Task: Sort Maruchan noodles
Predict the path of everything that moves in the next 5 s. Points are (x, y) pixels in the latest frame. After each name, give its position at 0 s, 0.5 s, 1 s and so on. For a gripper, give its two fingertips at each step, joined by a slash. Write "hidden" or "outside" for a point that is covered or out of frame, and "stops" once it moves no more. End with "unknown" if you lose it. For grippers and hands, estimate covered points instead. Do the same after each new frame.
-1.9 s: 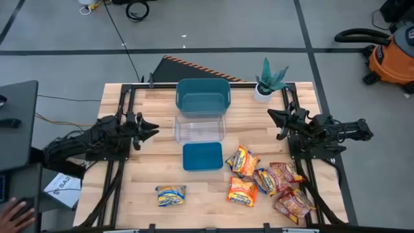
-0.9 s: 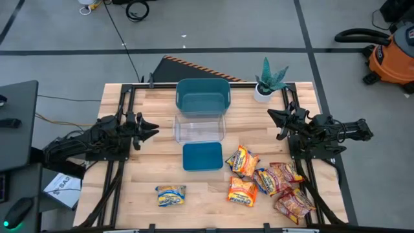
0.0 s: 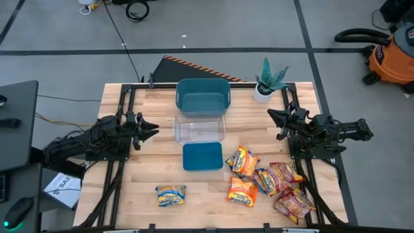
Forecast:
orange Maruchan noodle packet: (245, 161) (245, 161) (245, 161) (245, 161) (245, 161) (245, 161) (245, 160) (242, 153) stops
robot's right gripper: (267, 110)/(267, 109) (268, 109)/(268, 108) (277, 105)/(277, 104) (250, 128)/(251, 127) (243, 146)/(244, 140) (242, 150)/(242, 144) (241, 149)/(241, 149) (236, 139)/(236, 139) (235, 139)/(235, 137) (249, 140)/(249, 134) (247, 139)/(246, 134)

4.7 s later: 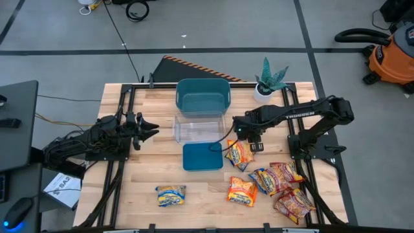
orange Maruchan noodle packet: (241, 152) (241, 152) (241, 153) (241, 153) (241, 153) (241, 153) (241, 155) (241, 156) (241, 157) (238, 154) (227, 152)
robot's right gripper: (250, 138)/(249, 133) (248, 141)/(246, 137) (249, 141)/(248, 141) (241, 144)/(241, 143) (232, 152)/(231, 142) (241, 155)/(239, 139) (243, 159)/(241, 145) (240, 157)/(238, 149) (241, 153)/(240, 151) (239, 149)/(239, 149) (224, 150)/(224, 149)

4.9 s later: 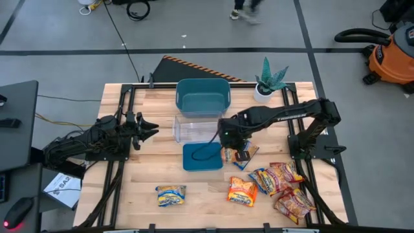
orange Maruchan noodle packet: (231, 151) (209, 154) (206, 154) (215, 153) (219, 157) (208, 159) stops
robot's right gripper: (230, 149)/(230, 148) (207, 151)/(207, 151) (208, 148)/(208, 148) (218, 151)/(218, 151) (221, 153)/(220, 153) (217, 154)/(213, 152) (226, 150)/(224, 143) (245, 167)/(246, 159) (233, 178)/(234, 169) (229, 182)/(230, 171) (233, 179)/(234, 172)

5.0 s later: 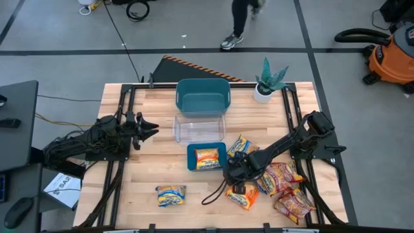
orange Maruchan noodle packet: (243, 194) (242, 196) (242, 197) (243, 196) (243, 194) (243, 190) (240, 187) stops
robot's right gripper: (233, 179)/(234, 172) (236, 178)/(236, 177) (242, 179)/(242, 175) (242, 181)/(241, 174) (243, 179)/(243, 177) (241, 171)/(241, 171) (237, 174)/(237, 172) (225, 188)/(224, 180) (221, 188)/(220, 181) (226, 181)/(224, 175) (227, 180)/(227, 180)

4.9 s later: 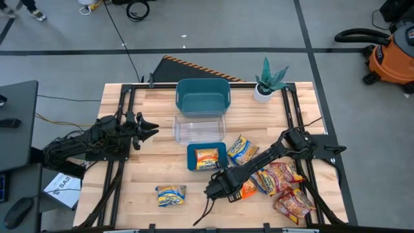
orange Maruchan noodle packet: (243, 187) (243, 188) (244, 188) (244, 188) (245, 187) (243, 182) (238, 176) (237, 174) (237, 172) (237, 170) (229, 171)
robot's right gripper: (226, 179)/(226, 179) (228, 178)/(228, 177) (224, 185)/(222, 178) (229, 181)/(229, 181) (228, 176)/(228, 176) (239, 158)/(239, 158) (247, 163)/(246, 156) (255, 171)/(254, 163) (258, 171)/(257, 165) (258, 166)/(258, 166) (244, 164)/(244, 164)

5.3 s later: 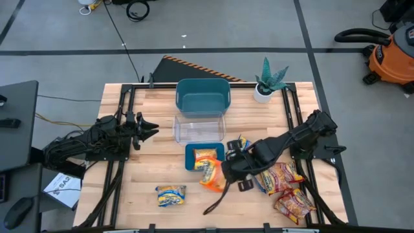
orange Maruchan noodle packet: (215, 175) (202, 154) (205, 156) stops
blue Maruchan noodle packet: (241, 151) (242, 153) (242, 153) (242, 153) (242, 153) (242, 153) (242, 153) (241, 146) hidden (214, 129) (214, 129)
robot's right gripper: (230, 167)/(230, 167) (219, 155)/(219, 155) (221, 165)/(222, 163) (229, 166)/(229, 163) (232, 155)/(232, 150) (229, 158)/(228, 147) (230, 155)/(229, 151) (233, 146)/(233, 145) (231, 123)/(231, 123) (208, 116)/(208, 115) (206, 118)/(206, 117)

